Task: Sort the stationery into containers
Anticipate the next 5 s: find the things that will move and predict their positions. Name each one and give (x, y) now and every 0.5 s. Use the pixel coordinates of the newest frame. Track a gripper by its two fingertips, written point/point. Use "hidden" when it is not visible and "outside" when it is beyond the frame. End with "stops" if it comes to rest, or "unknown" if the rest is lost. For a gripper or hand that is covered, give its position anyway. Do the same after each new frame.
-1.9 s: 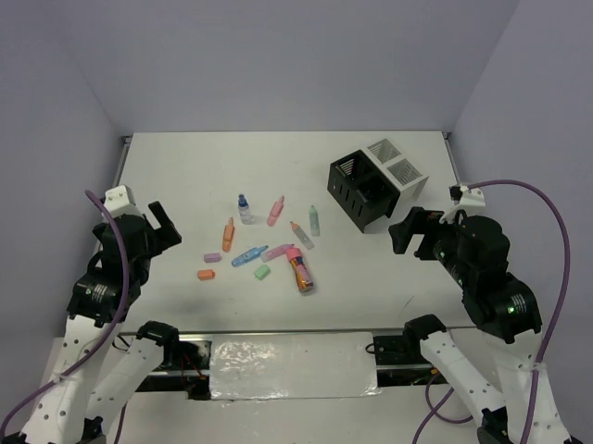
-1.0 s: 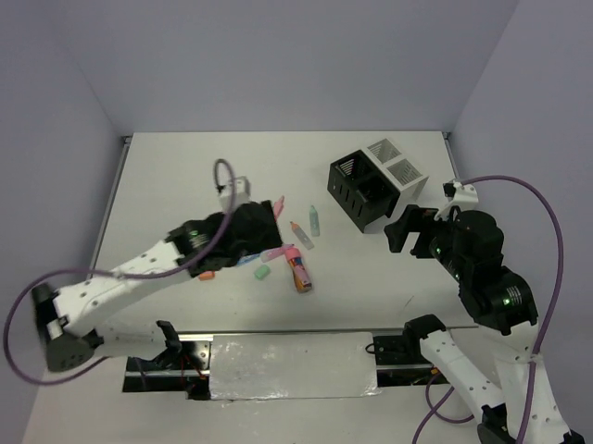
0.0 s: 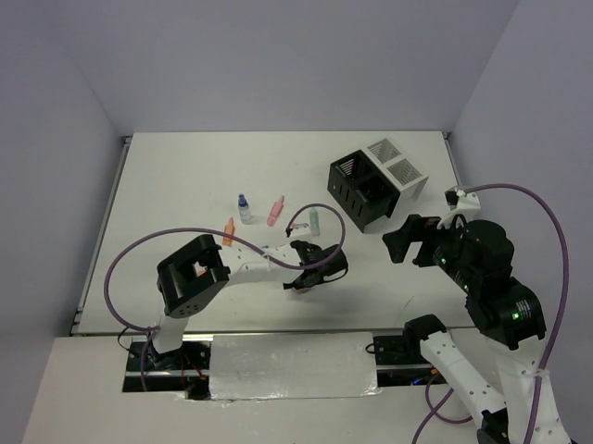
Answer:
pink-capped tube of pens: (299, 269) hidden (334, 280) (336, 276) (336, 260) (382, 179) (388, 145) (385, 146) hidden hidden hidden
robot's left gripper: (289, 281)/(308, 277) (307, 290)/(328, 294) (322, 281)/(334, 300) (330, 269)/(342, 289) (319, 249)/(342, 278) (223, 240)/(259, 242) (192, 253)/(228, 256) (195, 251)/(231, 255) (194, 252)/(230, 255) (198, 253)/(233, 252) (198, 246)/(227, 240)
robot's right gripper: (385, 235)/(417, 233) (379, 234)/(410, 233) (347, 242)/(366, 243) (334, 258)/(347, 257) (335, 245)/(345, 244) (395, 153)/(410, 159) (391, 124)/(405, 129) (386, 126)/(400, 130) (381, 128)/(407, 134) (345, 123)/(376, 127) (299, 249)/(329, 244)

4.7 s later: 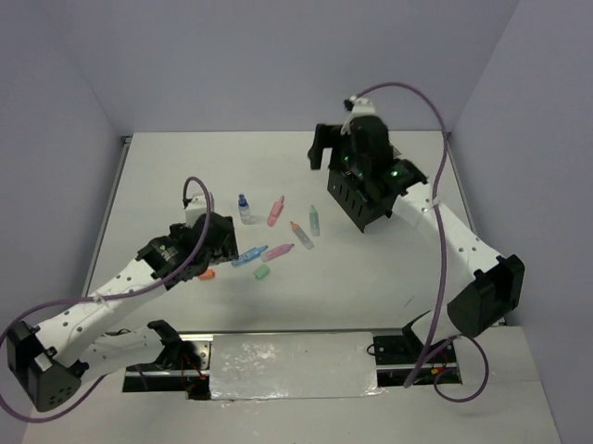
purple highlighter: (277, 253) (277, 253) (277, 253) (277, 253) (277, 253) (277, 253) hidden (277, 253) hidden (285, 213) (182, 195)
robot's left gripper: (196, 251)/(229, 246) (207, 246)/(235, 241) (239, 251)/(263, 253) (269, 245)/(283, 250) (270, 244)/(284, 252) (269, 245)/(282, 253) (262, 252)/(276, 259) (263, 252)/(275, 258) (269, 254)/(277, 258) (275, 237)/(284, 240) (183, 216)/(194, 213)
robot's right gripper: (312, 153)/(343, 152) (300, 254)/(329, 251) (304, 252)/(333, 250) (318, 254)/(346, 252) (320, 260)/(346, 256) (319, 262)/(345, 258) (318, 264)/(344, 259) (318, 264)/(344, 259) (319, 264)/(344, 259) (324, 259)/(349, 254) (252, 270)/(275, 253)

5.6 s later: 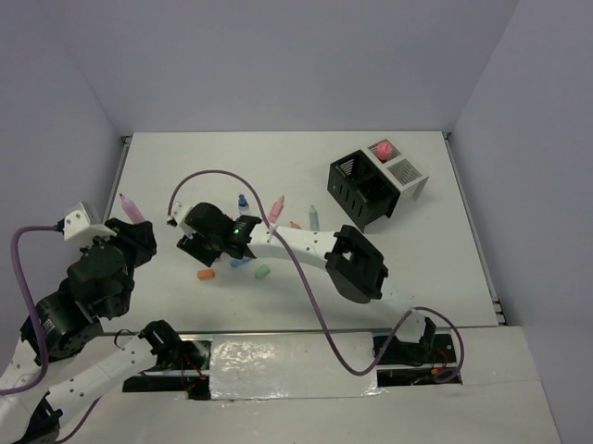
purple highlighter: (132, 211) (142, 211) (165, 212) (210, 214) (255, 233) (301, 270) (302, 268) (302, 266) (301, 262) (300, 257) (299, 251)
purple highlighter cap: hidden hidden hidden hidden (279, 195) (305, 227) (311, 233) (308, 234) (305, 233) (303, 231) (303, 227)
robot's left gripper: (139, 226)/(149, 221) (149, 227)/(159, 224) (154, 226)/(164, 223) (172, 224)/(182, 224) (279, 252)/(282, 258) (303, 276)/(301, 285) (301, 272)/(300, 281) (301, 270)/(300, 279) (299, 267)/(298, 277) (300, 261)/(300, 271) (295, 254)/(295, 263)
robot's right gripper: (200, 257)/(210, 241) (206, 263)/(212, 247) (209, 263)/(211, 255) (213, 246)/(217, 239) (322, 183)/(328, 177) (303, 234)/(304, 226) (308, 237)/(308, 228) (306, 236)/(305, 227) (303, 236)/(303, 229) (299, 234)/(299, 226) (302, 229)/(301, 222)

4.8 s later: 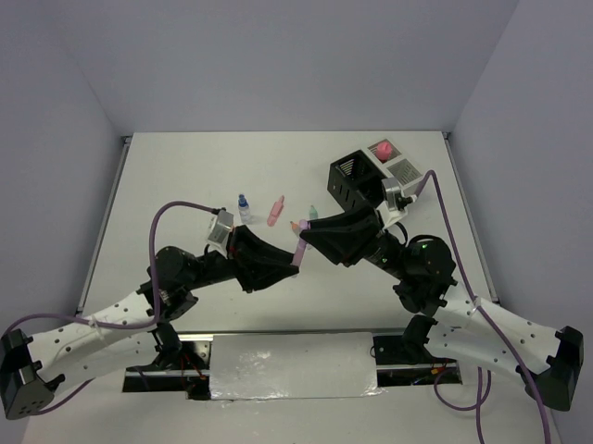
purple highlighter: (299, 253) (299, 248) (300, 244) (303, 244) (305, 243) (303, 236) (296, 227) (294, 223) (294, 234) (294, 253) (294, 271)
purple highlighter cap: (303, 228) (303, 225) (304, 222) (306, 219) (307, 217) (304, 213) (296, 208) (294, 206) (297, 217) (299, 237) (298, 256)
robot's left gripper: (297, 257)/(297, 266) (298, 252)/(298, 261) (297, 247)/(298, 255) (301, 247)/(302, 255) (304, 247)/(305, 256) (301, 237)/(308, 258) (301, 243)/(305, 253) (299, 237)/(304, 246) (291, 242)/(295, 251) (294, 251)/(296, 261) (296, 281)/(293, 294)
robot's right gripper: (301, 231)/(300, 224) (302, 227)/(302, 220) (300, 234)/(300, 223) (301, 242)/(301, 225) (295, 239)/(296, 232) (293, 234)/(295, 228) (286, 231)/(290, 225) (284, 226)/(289, 221) (283, 236)/(289, 227) (284, 260)/(293, 231) (290, 297)/(284, 258)

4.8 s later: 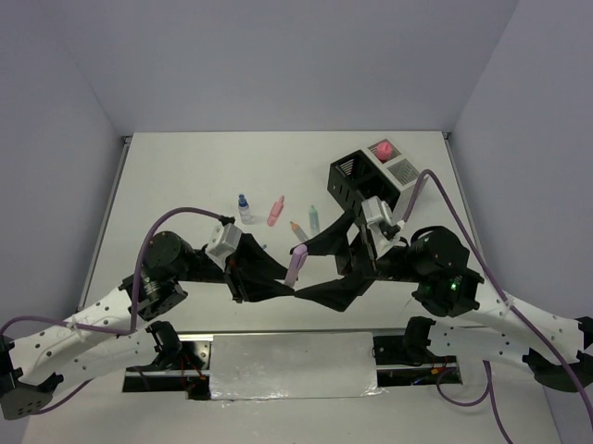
purple highlighter: (295, 269) (291, 275) (287, 274) (287, 252) (287, 235) (285, 249) (285, 260) (288, 262) (288, 254) (286, 245) (284, 241)
purple highlighter cap: (299, 254) (295, 259) (290, 259) (289, 239) (289, 224) (286, 236) hidden hidden hidden hidden hidden
robot's left gripper: (296, 278)/(294, 290) (295, 287)/(291, 300) (299, 258)/(293, 296) (287, 244)/(292, 268) (295, 249)/(296, 255) (292, 261)/(293, 267) (294, 274)/(294, 280) (296, 274)/(296, 281) (294, 265)/(294, 270) (286, 257)/(286, 262) (283, 252)/(282, 257)
robot's right gripper: (291, 290)/(288, 251) (284, 288)/(281, 277) (280, 278)/(279, 270) (280, 249)/(283, 243) (279, 244)/(282, 238) (285, 263)/(296, 230) (279, 239)/(290, 206) (269, 244)/(270, 238) (273, 236)/(274, 230) (272, 226)/(273, 220) (277, 223)/(278, 217)

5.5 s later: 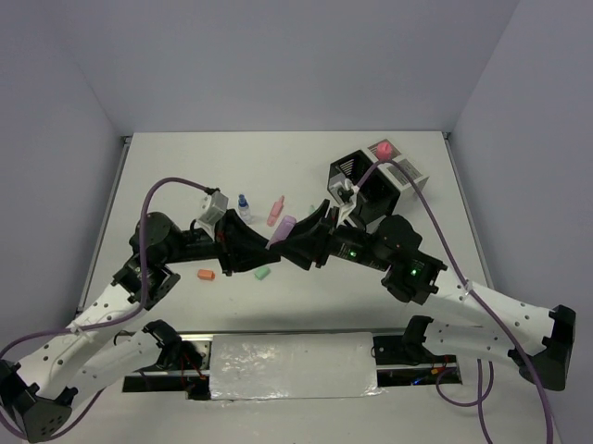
purple highlighter: (279, 236) (278, 238) (292, 222) (319, 202) hidden hidden hidden hidden (352, 173) stops
purple highlighter cap: (287, 224) (287, 221) (306, 203) (331, 186) hidden hidden hidden hidden (355, 164) stops
robot's left gripper: (280, 250)/(280, 256) (280, 246)/(281, 260) (274, 229)/(283, 252) (251, 226)/(272, 244) (192, 237)/(225, 244) (185, 236)/(220, 242) (186, 236)/(220, 241) (172, 238)/(208, 238) (172, 252)/(206, 242) (175, 233)/(211, 233) (179, 234)/(214, 237)
robot's right gripper: (270, 244)/(274, 233) (271, 242)/(273, 238) (289, 221)/(291, 218) (311, 208)/(314, 206) (349, 172)/(354, 172) (357, 151)/(362, 151) (348, 156)/(366, 158) (323, 156)/(344, 155) (281, 240)/(302, 228) (283, 245)/(307, 237) (301, 237)/(316, 230)

